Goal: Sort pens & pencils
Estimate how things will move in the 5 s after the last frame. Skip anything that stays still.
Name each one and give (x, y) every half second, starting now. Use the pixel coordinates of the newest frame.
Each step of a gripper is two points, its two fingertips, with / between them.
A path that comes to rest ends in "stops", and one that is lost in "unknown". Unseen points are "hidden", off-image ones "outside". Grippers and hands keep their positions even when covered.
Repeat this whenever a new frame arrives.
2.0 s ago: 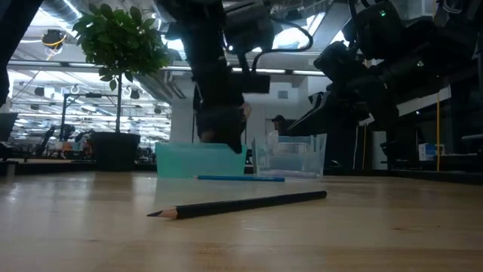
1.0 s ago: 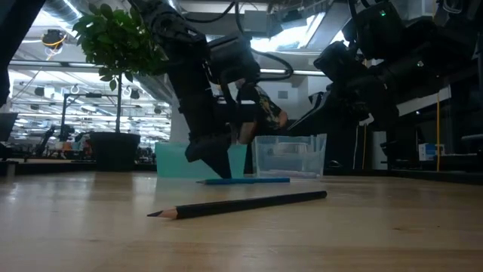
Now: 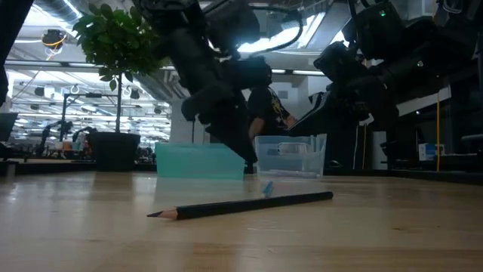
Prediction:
blue pencil: (268, 190) (268, 190) (268, 190) (268, 190) (285, 190) (314, 192) (319, 192) (319, 192) (319, 192) (329, 192) (331, 192)
black pencil: (241, 206) (241, 206) (241, 206) (241, 206) (247, 207) (257, 210) stops
robot's left gripper: (254, 162)/(254, 162) (258, 157)/(262, 155) (263, 152)/(272, 148) (282, 159)/(292, 154) (258, 173)/(269, 170) (266, 180)/(276, 178) (293, 146)/(304, 143) (320, 163)/(331, 160) (328, 167)/(339, 165) (320, 210)/(331, 210) (312, 217)/(320, 219)
robot's right gripper: (289, 135)/(287, 135) (290, 140)/(289, 139) (293, 145)/(293, 144) (294, 135)/(294, 133) (298, 132)/(298, 130) (298, 132)/(298, 131) (300, 134)/(300, 133) (311, 119)/(311, 118) (317, 116)/(316, 115) stops

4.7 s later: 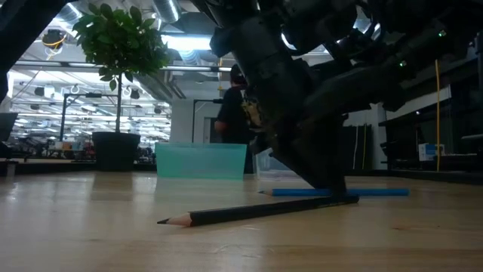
blue pencil: (334, 192) (329, 193) (323, 193) (267, 192) (198, 190) (170, 184) (204, 173) (208, 176) (211, 179) (216, 181) (220, 183)
robot's left gripper: (318, 215)/(328, 215) (309, 218)/(314, 220) (298, 227)/(298, 228) (263, 229)/(263, 229) (229, 230)/(229, 230) (132, 190)/(132, 190) (182, 172)/(182, 172) (174, 153)/(174, 153) (189, 137)/(189, 137) (193, 169)/(193, 169) (232, 152)/(232, 152)
robot's right gripper: (318, 117)/(317, 116) (318, 118)/(318, 117) (319, 118)/(318, 117) (320, 119)/(319, 118) (323, 125)/(323, 124) (328, 130)/(327, 129) stops

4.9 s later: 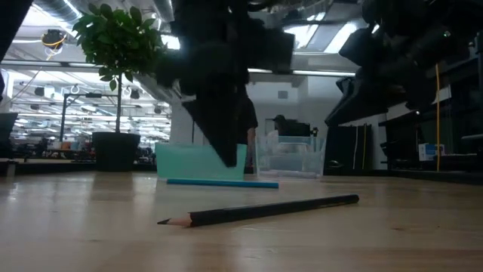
robot's left gripper: (228, 166)/(228, 166) (204, 134)/(204, 134) (219, 140)/(219, 140) (221, 140)/(221, 140) (222, 140)/(221, 139) (216, 156)/(214, 156) (218, 160)/(215, 160) (203, 185)/(198, 186) (213, 185)/(209, 186) (219, 188)/(215, 189) (210, 203)/(208, 205)
robot's right gripper: (328, 125)/(326, 124) (332, 130)/(330, 129) (330, 128)/(328, 127) (330, 128)/(328, 127) (330, 128)/(328, 128) (333, 131)/(331, 131) (337, 135)/(335, 135) (340, 139)/(338, 138) stops

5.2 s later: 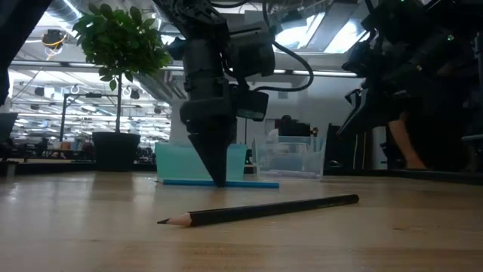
blue pencil: (217, 184) (217, 184) (217, 184) (211, 184) (208, 180) (207, 177) (208, 177) (208, 177) (192, 181) (154, 191) (133, 196)
robot's left gripper: (210, 203)/(209, 204) (210, 204)/(209, 204) (209, 204)/(209, 204) (212, 192)/(212, 192) (203, 175)/(203, 175) (210, 148)/(210, 148) (206, 161)/(206, 161) (215, 159)/(215, 159) (210, 175)/(210, 175) (201, 176)/(201, 176) (180, 99)/(180, 99)
robot's right gripper: (340, 139)/(338, 138) (342, 140)/(340, 140) (342, 140)/(340, 140) (342, 140)/(340, 140) (343, 141)/(341, 141) (344, 141)/(341, 141) (344, 141)/(342, 141) (343, 140)/(341, 140) (344, 141)/(342, 141) (342, 139)/(340, 139) (338, 126)/(336, 127)

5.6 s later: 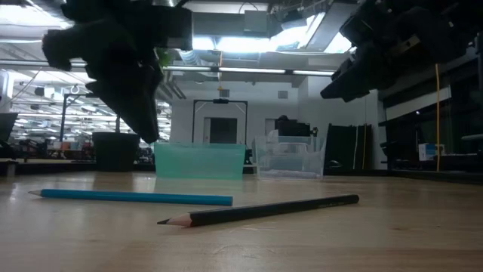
blue pencil: (133, 196) (133, 196) (133, 196) (133, 196) (133, 196) (131, 197) (129, 197) (132, 193) (158, 188) (164, 187) (164, 187)
robot's left gripper: (155, 141)/(153, 142) (153, 151)/(147, 150) (128, 182)/(116, 181) (122, 220)/(105, 228) (122, 227)/(111, 232) (117, 230)/(116, 230) (119, 224)/(118, 224) (132, 196)/(132, 196) (140, 175)/(140, 175) (179, 162)/(179, 162) (125, 173)/(125, 173)
robot's right gripper: (325, 94)/(322, 96) (325, 94)/(322, 96) (329, 100)/(326, 102) (330, 98)/(327, 100) (329, 98)/(327, 100) (330, 98)/(327, 100) (330, 99)/(327, 102) (331, 101)/(328, 103) (332, 102)/(329, 104) (322, 98)/(319, 100) (292, 106)/(285, 111)

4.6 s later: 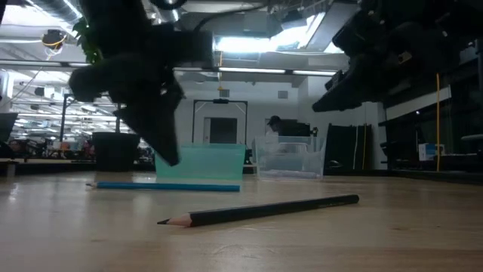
robot's left gripper: (176, 164)/(176, 165) (109, 178)/(109, 178) (87, 145)/(87, 145) (86, 166)/(86, 166) (81, 166)/(81, 166) (93, 165)/(93, 165) (99, 161)/(99, 161) (95, 166)/(95, 166) (90, 174)/(90, 174) (89, 177)/(89, 177) (87, 188)/(87, 188)
robot's right gripper: (319, 105)/(314, 108) (279, 105)/(272, 109) (228, 109)/(224, 112) (229, 117)/(228, 118) (231, 116)/(230, 118) (231, 116)/(230, 119) (231, 116)/(230, 119) (235, 121)/(233, 124) stops

